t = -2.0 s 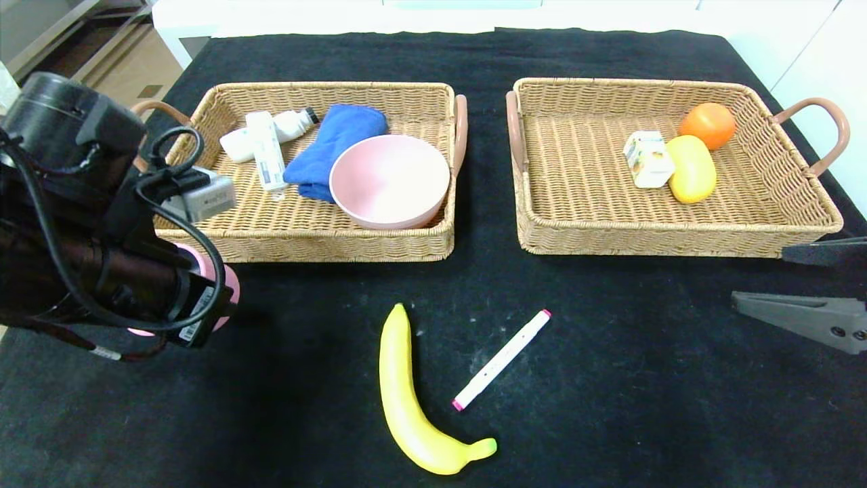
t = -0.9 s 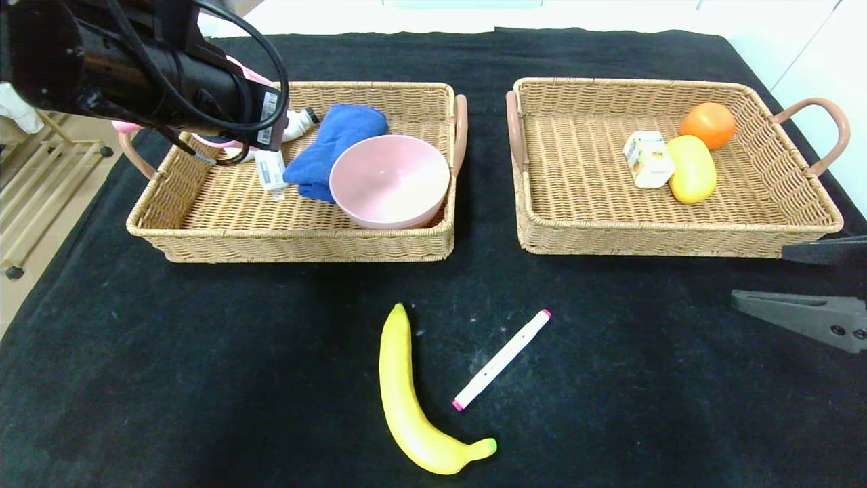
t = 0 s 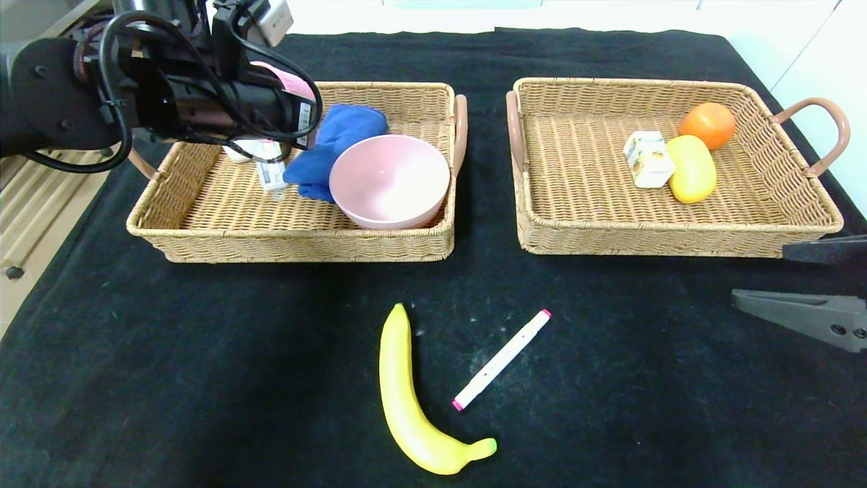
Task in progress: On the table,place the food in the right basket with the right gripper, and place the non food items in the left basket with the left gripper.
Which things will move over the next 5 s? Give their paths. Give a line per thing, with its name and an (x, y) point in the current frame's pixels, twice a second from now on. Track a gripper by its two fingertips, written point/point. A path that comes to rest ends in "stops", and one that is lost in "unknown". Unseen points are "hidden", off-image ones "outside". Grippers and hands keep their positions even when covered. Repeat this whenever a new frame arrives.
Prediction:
small pink saucepan: (270, 103) (289, 140) stops
left gripper: (299, 99)/(312, 118) (310, 90)/(336, 127) (312, 85)/(341, 122) (337, 109)/(381, 149) (362, 132)/(420, 177) (408, 197)/(478, 253) (437, 265)/(506, 316) (458, 327)/(522, 377) (474, 344)/(542, 392) (477, 356)/(539, 402) (481, 362)/(535, 400)
right gripper: (733, 296)/(783, 249) (733, 295)/(783, 249) (734, 294)/(784, 248) (738, 291)/(789, 246) (742, 288)/(793, 243) (743, 285)/(796, 242) stops

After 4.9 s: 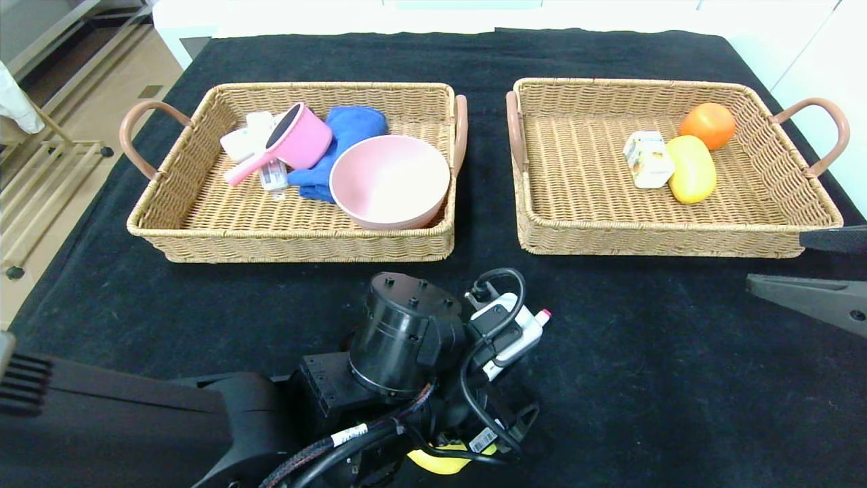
white marker with pink ends: (501, 359) (501, 360) (505, 365) (505, 360) (506, 341) (495, 286) (455, 205) (402, 136) (332, 98) (312, 104) (337, 153)
left gripper: (478, 361)/(540, 405) (489, 366)/(521, 387) (494, 367)/(505, 378) (494, 362)/(508, 373) (496, 342)/(511, 353) (487, 286)/(502, 298) (448, 204)/(462, 217) (398, 134)/(411, 146) (331, 94)/(344, 105) (310, 101)/(324, 112) (301, 98)/(330, 125)

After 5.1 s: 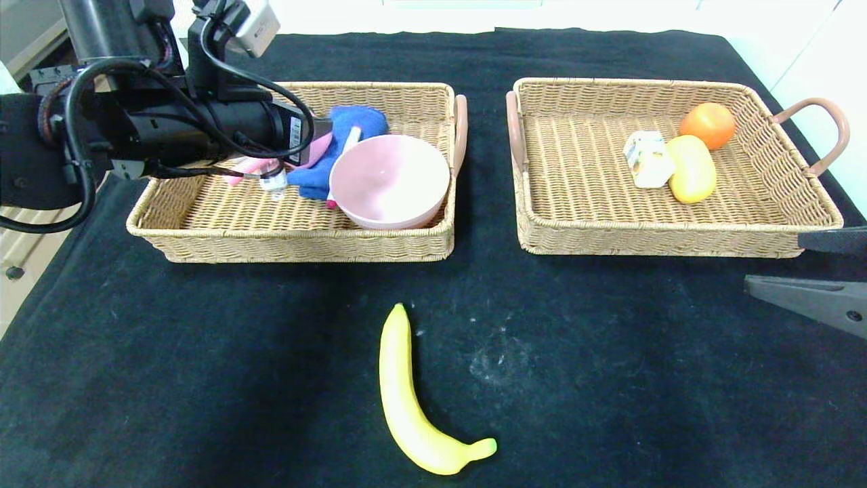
left gripper: (299, 98)/(332, 129) (301, 93)/(346, 132) (306, 98)/(354, 140) (306, 113)/(361, 153) (307, 169)/(374, 204) (308, 246)/(391, 275) (324, 316)/(415, 333) (352, 358)/(441, 365) (364, 376)/(454, 380) (371, 382)/(449, 385) (377, 384)/(438, 388)

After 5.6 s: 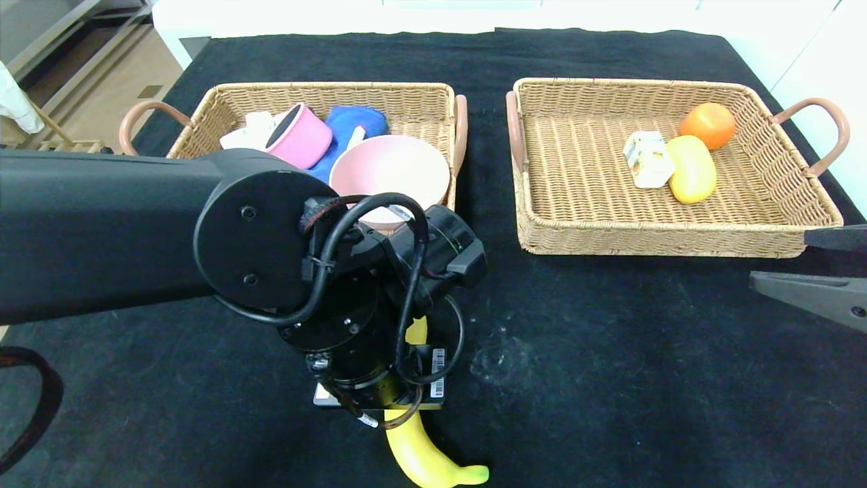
yellow banana: (416, 413) (426, 398) (480, 380) (546, 361) (575, 366) (595, 375) stops
left gripper: (385, 388)/(425, 390) (396, 367)/(437, 372) (451, 352)/(491, 358) (516, 337)/(557, 345) (547, 343)/(589, 350) (532, 347)/(608, 360) (530, 343)/(614, 361) (517, 299)/(601, 319) (465, 265)/(548, 297) (395, 239)/(477, 287) (340, 233)/(420, 286)
right gripper: (750, 278)/(805, 236) (750, 278)/(805, 236) (756, 274)/(810, 232) (762, 270)/(817, 227) (765, 267)/(821, 224) (765, 267)/(821, 224) (765, 267)/(821, 224) (764, 268)/(820, 226) (759, 271)/(815, 229) (751, 275)/(807, 234) (742, 278)/(797, 238)

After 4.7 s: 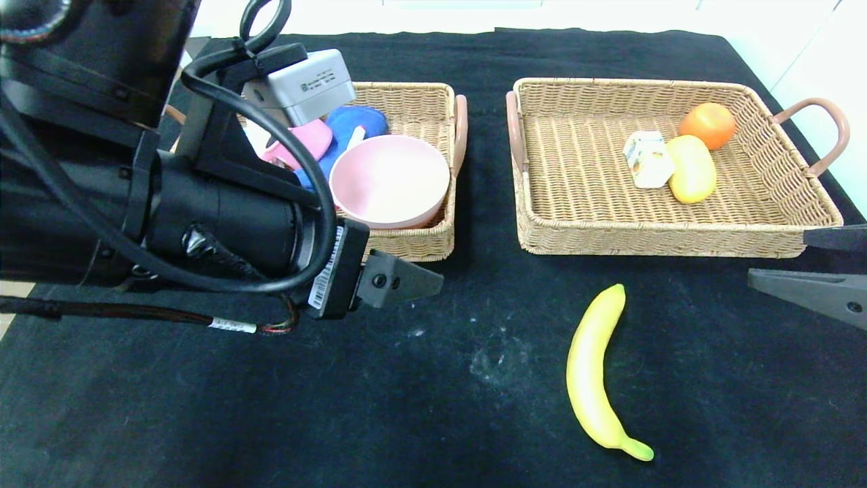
left gripper: (362, 226)/(443, 282) (321, 239)/(400, 290) (280, 251)/(358, 298) (274, 269)/(348, 330) (268, 281)/(340, 352) (264, 279)/(336, 352) (262, 281)/(335, 355) (265, 285)/(336, 359) (267, 287)/(338, 362) stops
right gripper: (748, 277)/(803, 236) (738, 280)/(792, 240) (727, 283)/(780, 244) (724, 284)/(777, 246) (715, 284)/(771, 250) (675, 291)/(744, 264) (610, 326)/(689, 303) (566, 358)/(648, 332) (548, 374)/(632, 348) (540, 382)/(625, 361) (558, 377)/(614, 363)

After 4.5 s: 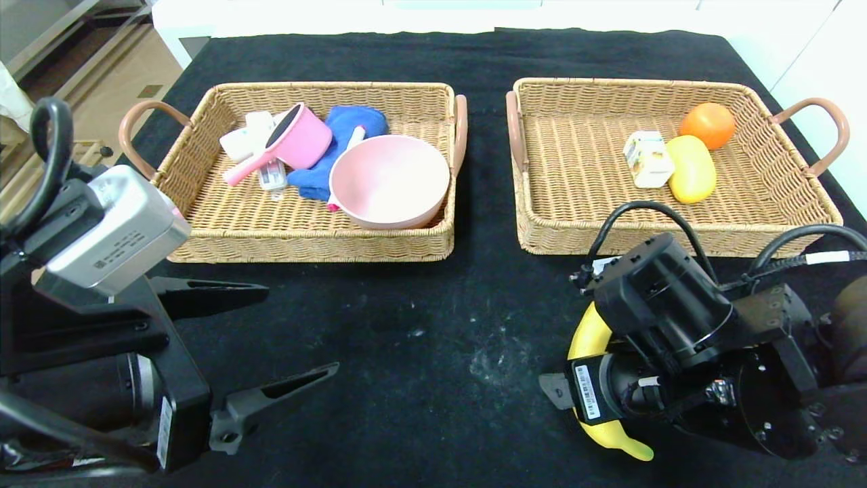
yellow banana: (596, 377) (597, 372) (597, 369) (596, 370) (600, 351) (624, 274) (649, 196) (658, 132) (655, 107) (646, 113) (607, 145)
right gripper: (539, 382)/(626, 361) (557, 377)/(615, 363) (568, 374)/(608, 365) (565, 376)/(607, 364) (564, 361)/(612, 343) (586, 286)/(636, 269) (609, 210)/(660, 194) (619, 142)/(667, 130) (617, 110)/(661, 103) (610, 114)/(653, 106) (600, 118)/(656, 104)

